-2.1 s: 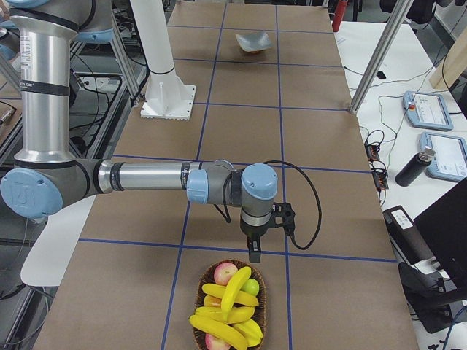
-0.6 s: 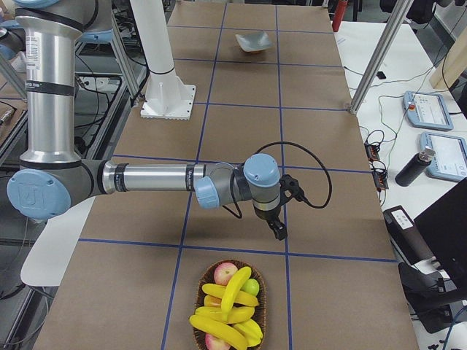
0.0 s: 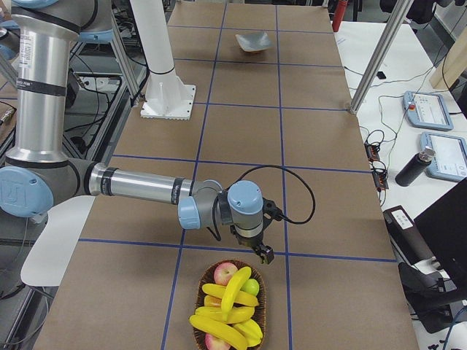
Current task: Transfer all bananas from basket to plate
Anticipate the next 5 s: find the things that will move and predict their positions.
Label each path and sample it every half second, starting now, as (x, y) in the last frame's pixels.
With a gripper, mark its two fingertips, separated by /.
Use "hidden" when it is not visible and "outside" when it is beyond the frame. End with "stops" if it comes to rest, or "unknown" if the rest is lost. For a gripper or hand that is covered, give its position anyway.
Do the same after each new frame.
yellow banana: (233, 289) (233, 290) (232, 291) (237, 284) (247, 266) (267, 223) (285, 180) (279, 138) (273, 101) (265, 76) (262, 63)
robot's left gripper: outside outside outside outside outside outside outside outside outside (273, 6)/(271, 5) (274, 12)/(279, 8)
robot's right gripper: (243, 244)/(263, 261) (230, 271)/(252, 286) (228, 280)/(246, 293) (239, 278)/(249, 285) (253, 257)/(263, 264) (275, 220)/(284, 226) (291, 171)/(298, 177) (285, 128)/(290, 134) (275, 94)/(278, 100) (265, 72)/(268, 78) (255, 55)/(257, 61)

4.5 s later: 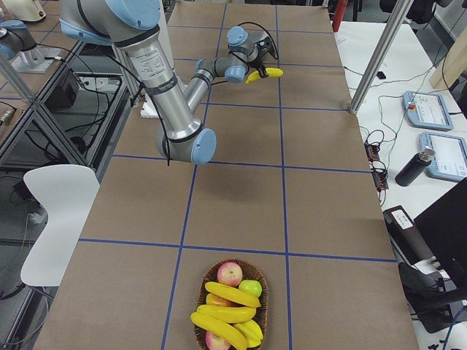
yellow banana: (264, 74) (262, 62) (259, 51) (257, 39) (259, 35) (259, 34) (259, 34) (260, 34) (258, 34) (256, 34) (257, 38)
robot's left gripper: (273, 6)/(272, 6) (274, 12)/(279, 8) (273, 18)/(282, 13) (268, 32)/(277, 27) (263, 36)/(273, 31) (262, 38)/(270, 33) (264, 38)/(268, 36) (265, 39)/(269, 37) (261, 37)/(264, 36) (260, 35)/(262, 36) (262, 37)/(264, 39)
robot's right gripper: (264, 70)/(267, 76) (254, 54)/(256, 60) (251, 42)/(254, 49) (253, 37)/(255, 44) (256, 33)/(258, 40) (257, 31)/(259, 38) (257, 28)/(260, 37) (258, 27)/(263, 45) (273, 61)/(277, 77) (280, 100)/(287, 115) (278, 135)/(289, 150)

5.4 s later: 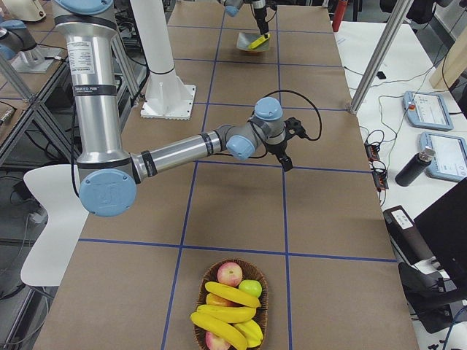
yellow banana: (220, 329) (220, 329) (220, 329) (220, 329) (220, 329) (220, 329) (221, 329) (222, 330) (232, 324) (275, 278) (319, 233)
robot's left gripper: (262, 36)/(265, 40) (263, 33)/(267, 37) (264, 30)/(267, 33) (264, 28)/(267, 31) (264, 27)/(266, 30) (264, 27)/(267, 29) (264, 27)/(267, 29) (265, 26)/(268, 29) stops
robot's right gripper: (275, 154)/(287, 170) (265, 181)/(278, 198) (252, 234)/(263, 258) (235, 284)/(238, 316) (219, 309)/(216, 343) (219, 313)/(211, 343) (217, 318)/(210, 342) (215, 320)/(209, 340) (224, 319)/(220, 333) (248, 305)/(246, 319) (307, 244)/(310, 256)

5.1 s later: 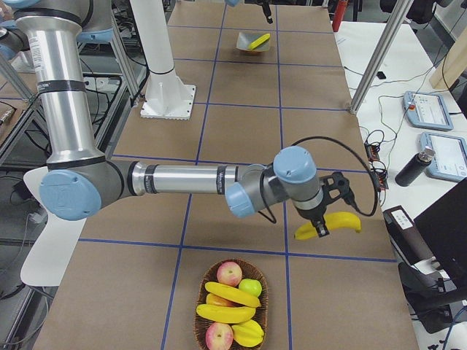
yellow banana: (328, 223) (324, 138) (311, 104) (297, 77) (282, 50) (273, 39) (268, 36) (265, 34) (263, 33) (262, 31) (260, 30)
robot's left gripper: (269, 24)/(271, 25) (274, 25)/(277, 22) (275, 27)/(281, 21) (274, 29)/(283, 21) (273, 32)/(283, 23) (271, 35)/(281, 26) (270, 35)/(280, 26) (271, 37)/(280, 29) (272, 38)/(277, 34) (272, 39)/(276, 35) (269, 39)/(272, 37)
robot's right gripper: (317, 224)/(321, 235) (319, 135)/(324, 143) (300, 91)/(304, 98) (289, 62)/(292, 69) (274, 46)/(277, 53) (265, 38)/(269, 45) (261, 36)/(264, 43) (257, 35)/(260, 42) (254, 33)/(258, 40) (257, 34)/(265, 51) (278, 62)/(285, 79)

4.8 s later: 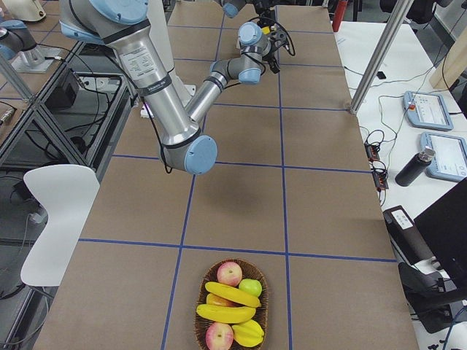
yellow banana: (261, 31) (259, 28) (257, 26) (257, 30) (256, 33) (256, 36) stops
robot's left gripper: (270, 39)/(273, 36) (267, 35)/(268, 34) (263, 27)/(262, 29) (263, 26)/(260, 29) (262, 35)/(258, 38) (262, 40)/(258, 43) (263, 39)/(257, 44) (262, 37)/(252, 42) stops
robot's right gripper: (270, 51)/(277, 68) (285, 86)/(294, 102) (284, 129)/(296, 144) (273, 169)/(288, 186) (263, 198)/(278, 218) (254, 213)/(268, 234) (254, 215)/(267, 237) (250, 223)/(263, 246) (235, 259)/(248, 286) (232, 277)/(243, 305) (237, 275)/(242, 304)

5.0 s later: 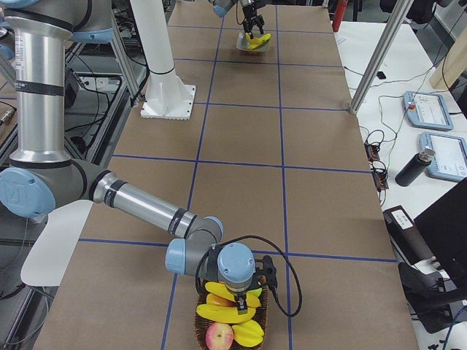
yellow banana: (233, 294) (233, 294) (233, 293) (235, 292) (238, 290) (266, 270) (293, 251) (308, 200) (319, 140) (318, 98) (307, 76)
robot's left gripper: (262, 36)/(252, 40) (262, 36)/(253, 40) (263, 36)/(253, 40) (263, 36)/(254, 41) (263, 36)/(254, 41) (263, 36)/(254, 41) (264, 37)/(256, 40) (266, 39)/(260, 40) (271, 41)/(270, 37) (276, 38)/(278, 28) (274, 37)/(274, 26)
robot's right gripper: (237, 275)/(242, 303) (236, 280)/(238, 307) (237, 283)/(238, 301) (238, 284)/(240, 298) (244, 282)/(247, 296) (254, 280)/(256, 294) (290, 250)/(294, 264) (318, 189)/(322, 201) (326, 126)/(329, 136) (326, 85)/(327, 95) (314, 58)/(313, 68)

